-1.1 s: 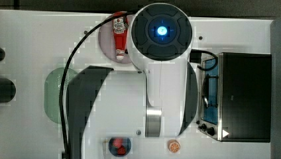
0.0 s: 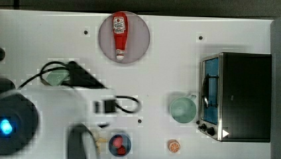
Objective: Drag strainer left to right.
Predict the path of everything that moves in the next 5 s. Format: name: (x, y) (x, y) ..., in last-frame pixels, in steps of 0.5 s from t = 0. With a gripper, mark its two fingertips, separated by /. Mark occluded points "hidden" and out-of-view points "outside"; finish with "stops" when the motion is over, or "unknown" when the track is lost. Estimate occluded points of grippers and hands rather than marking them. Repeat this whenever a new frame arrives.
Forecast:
green oval strainer: (64, 95) (64, 95) (64, 95) (64, 95) (66, 95) (73, 95) (81, 96) (90, 96) (106, 95) (128, 94) (138, 95)
gripper: (103, 110)/(80, 90) (60, 112)/(47, 94) (59, 108)/(55, 88) (67, 106)/(66, 88) (79, 103)/(79, 86) (89, 102)/(89, 84) (93, 100)/(94, 82) (103, 103)/(105, 86) (119, 101)/(121, 83) (138, 101)/(140, 84) (150, 101)/(151, 83)

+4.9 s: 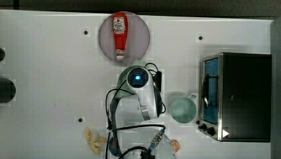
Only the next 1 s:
green oval strainer: (136, 94) (147, 97) (150, 98)
gripper: (147, 100)/(148, 83) (161, 105)/(161, 88) (161, 104)/(160, 87)

